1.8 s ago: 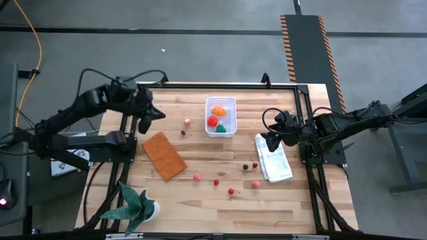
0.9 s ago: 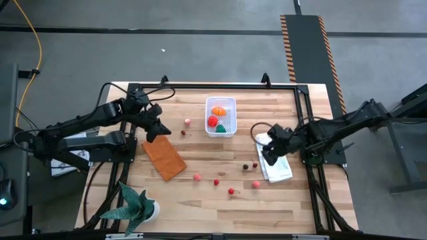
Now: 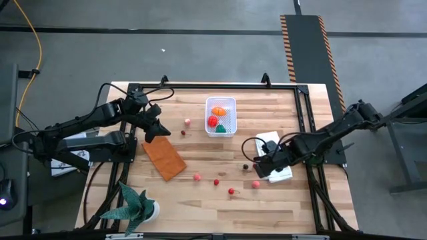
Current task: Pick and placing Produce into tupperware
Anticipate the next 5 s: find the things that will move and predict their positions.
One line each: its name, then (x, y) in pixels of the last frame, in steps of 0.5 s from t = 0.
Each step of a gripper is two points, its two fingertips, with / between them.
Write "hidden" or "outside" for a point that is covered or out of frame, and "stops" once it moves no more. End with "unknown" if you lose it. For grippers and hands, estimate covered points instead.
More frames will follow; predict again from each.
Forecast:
robot's right gripper: (260, 172)/(270, 168) (257, 180)/(268, 177) (252, 184)/(263, 180) (251, 186)/(261, 180) (250, 188)/(260, 182) (249, 189)/(259, 184) (250, 188)/(257, 184) (250, 188)/(256, 185) (251, 189)/(256, 186) (250, 185)/(255, 182) (248, 169)/(253, 167)

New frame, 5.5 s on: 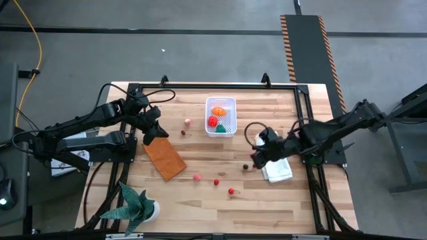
small pink peach: (254, 155) (258, 133) (261, 117) (258, 110) (250, 110) (240, 107) (230, 104) (224, 108) (221, 112) (220, 114) (220, 119)
robot's right gripper: (251, 155)/(255, 153) (258, 134)/(261, 131) (260, 119)/(263, 116) (258, 110)/(260, 107) (247, 109)/(249, 106) (238, 107)/(239, 104) (228, 108)/(230, 105) (225, 117)/(226, 113) (223, 118)/(225, 114) stops

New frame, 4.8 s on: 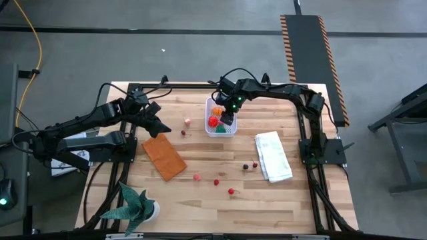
robot's right gripper: (222, 120)/(224, 114) (217, 113)/(220, 107) (222, 113)/(224, 107) (237, 116)/(240, 112) (244, 126)/(245, 123) (248, 138)/(250, 134) (254, 147)/(256, 144) (255, 156)/(258, 151) (249, 156)/(252, 150) (247, 166)/(248, 159) (246, 166)/(246, 160)

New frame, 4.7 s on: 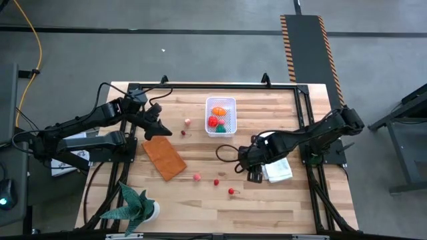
robot's right gripper: (247, 166)/(248, 159) (244, 167)/(244, 160) (242, 167)/(243, 161) (244, 171)/(245, 164) (244, 172)/(245, 165) (244, 170)/(245, 164) (245, 172)/(245, 166) stops

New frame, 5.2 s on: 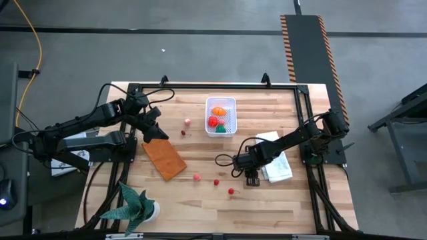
dark round berry: hidden hidden hidden hidden (258, 123) (265, 115) (265, 99) (250, 96) (237, 103) (231, 107) (227, 109)
robot's right gripper: (246, 174)/(246, 168) (246, 174)/(246, 169) (242, 172)/(242, 168) (243, 157)/(244, 153) (251, 132)/(253, 128) (263, 115)/(264, 111) (266, 95)/(268, 92) (247, 97)/(249, 94) (232, 105)/(234, 102) (227, 104)/(228, 101) (226, 107)/(227, 104)

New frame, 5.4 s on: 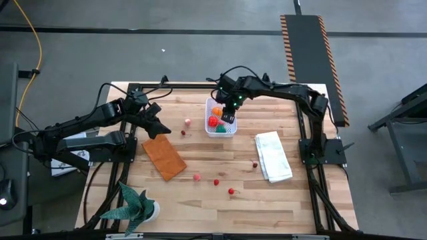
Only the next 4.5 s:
robot's right gripper: (223, 114)/(225, 110) (224, 114)/(225, 111) (224, 116)/(226, 111) (220, 111)/(223, 106) (224, 98)/(227, 93) (238, 78)/(241, 72) (268, 66)/(271, 60) (296, 71)/(299, 66) (296, 92)/(297, 88) (291, 103)/(292, 100)

